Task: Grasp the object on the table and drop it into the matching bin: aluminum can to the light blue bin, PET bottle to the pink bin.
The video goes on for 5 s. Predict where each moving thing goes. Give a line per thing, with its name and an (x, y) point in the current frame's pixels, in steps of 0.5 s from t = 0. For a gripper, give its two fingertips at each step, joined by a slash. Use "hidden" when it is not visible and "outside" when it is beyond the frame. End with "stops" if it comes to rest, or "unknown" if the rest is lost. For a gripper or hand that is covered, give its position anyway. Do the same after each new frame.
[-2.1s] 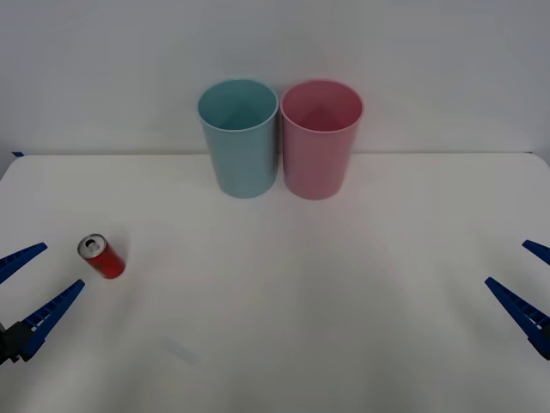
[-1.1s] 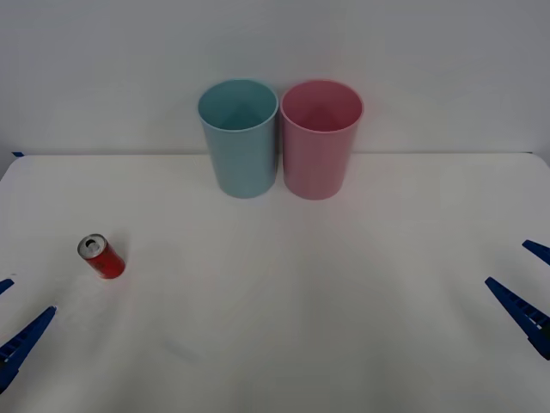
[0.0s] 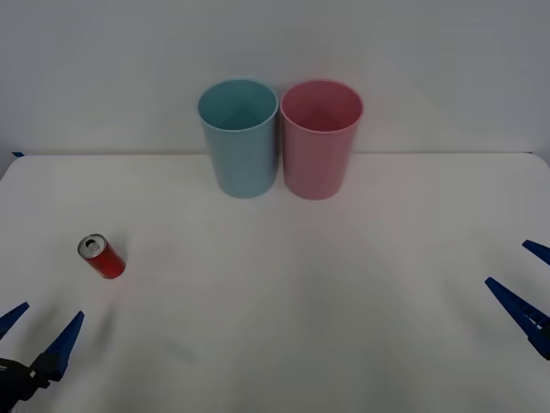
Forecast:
red aluminum can: (101, 256) (101, 256) (101, 256) (101, 256) (101, 256) (103, 256) (105, 253) (97, 243) (86, 216) (86, 175) (103, 130)
robot's left gripper: (76, 316)/(26, 307) (97, 299)/(48, 293) (110, 282)/(64, 275) (124, 262)/(80, 256) (137, 250)/(94, 244) (133, 248)/(100, 244) (117, 246)/(114, 245) (110, 236)/(107, 235) (97, 210)/(93, 210) (97, 172)/(93, 171) (116, 117)/(113, 116)

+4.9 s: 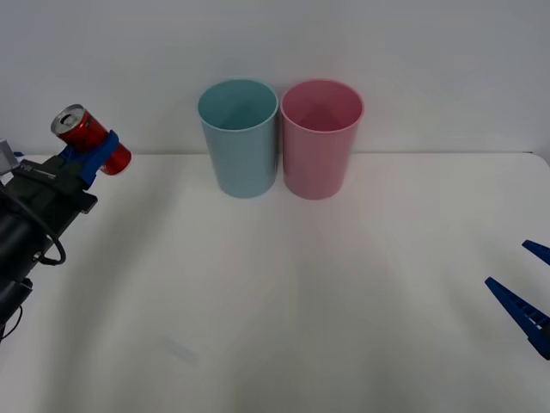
red aluminum can: (91, 140) (137, 103) (182, 66) (204, 61) (223, 56) hidden hidden hidden hidden hidden hidden
robot's left gripper: (107, 132)/(103, 131) (152, 87)/(149, 86) (196, 61)/(193, 60) (226, 50)/(223, 50) (240, 52)/(229, 50) (257, 57)/(217, 46) (242, 65)/(202, 54) (203, 92)/(161, 80) (140, 142)/(96, 127) (81, 215)/(34, 191) (51, 274)/outside

